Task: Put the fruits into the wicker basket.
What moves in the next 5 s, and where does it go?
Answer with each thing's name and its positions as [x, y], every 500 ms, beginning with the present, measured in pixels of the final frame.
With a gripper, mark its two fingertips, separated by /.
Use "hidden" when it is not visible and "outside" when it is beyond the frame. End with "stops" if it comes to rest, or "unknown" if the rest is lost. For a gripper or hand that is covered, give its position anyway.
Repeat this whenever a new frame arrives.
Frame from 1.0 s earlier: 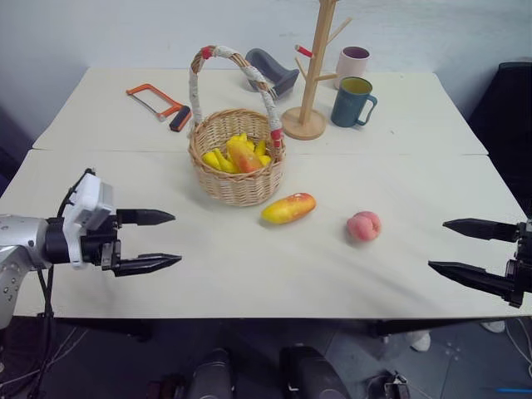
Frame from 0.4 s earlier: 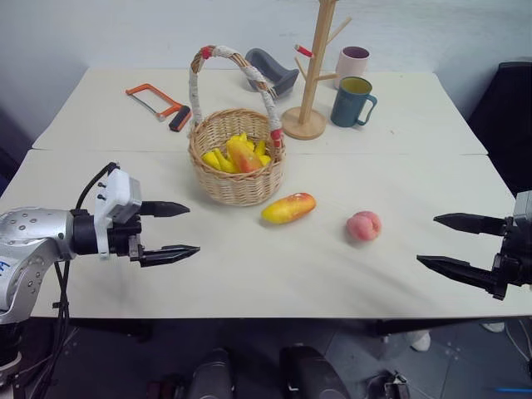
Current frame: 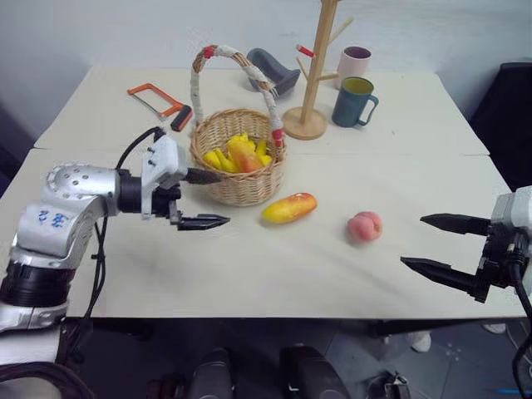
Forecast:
yellow-red mango: [289, 209] [289, 209] [290, 208] [288, 206] [267, 198] [235, 184] [221, 154] [216, 141] [215, 141] [208, 142] [209, 141]
pink peach: [364, 226] [364, 226] [364, 226] [364, 226] [364, 226] [364, 226] [364, 226] [361, 225] [354, 223] [271, 181] [237, 148]
left gripper: [222, 178]/[230, 219] [279, 191]/[289, 224] [300, 197]/[308, 223] [295, 195]/[301, 213] [276, 184]/[280, 203] [234, 162]/[240, 184] [204, 123]/[217, 148] [196, 134]/[202, 168] [209, 153]/[210, 192] [165, 154]/[173, 186] [149, 148]/[162, 180]
right gripper: [420, 219]/[400, 259] [400, 212]/[380, 256] [393, 209]/[372, 254] [387, 206]/[368, 253] [377, 207]/[360, 254] [377, 207]/[358, 249] [382, 209]/[358, 244] [381, 210]/[356, 236] [360, 212]/[340, 228] [276, 168]/[258, 192] [237, 135]/[212, 152]

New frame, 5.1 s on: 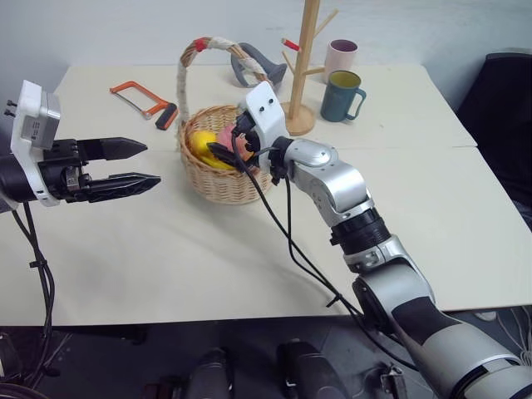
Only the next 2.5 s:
yellow-red mango: [209, 140] [196, 145] [193, 145] [229, 149] [309, 161] [379, 164]
pink peach: [234, 142] [217, 156] [213, 164] [247, 173] [323, 191] [375, 191]
wicker basket: [228, 148] [219, 148] [219, 148] [259, 154] [341, 167] [405, 180]
orange-red mango: [238, 155] [231, 155] [231, 155] [268, 166] [346, 184] [401, 192]
yellow banana bunch: [228, 155] [221, 155] [222, 155] [259, 163] [337, 177] [400, 188]
left gripper: [148, 147]/[161, 179] [162, 142]/[174, 174] [177, 134]/[190, 167] [192, 122]/[204, 156] [211, 121]/[218, 156] [229, 125]/[233, 160]
right gripper: [232, 130]/[206, 145] [247, 121]/[218, 141] [262, 120]/[239, 136] [299, 129]/[287, 134] [395, 147]/[377, 157] [476, 180]/[442, 193]

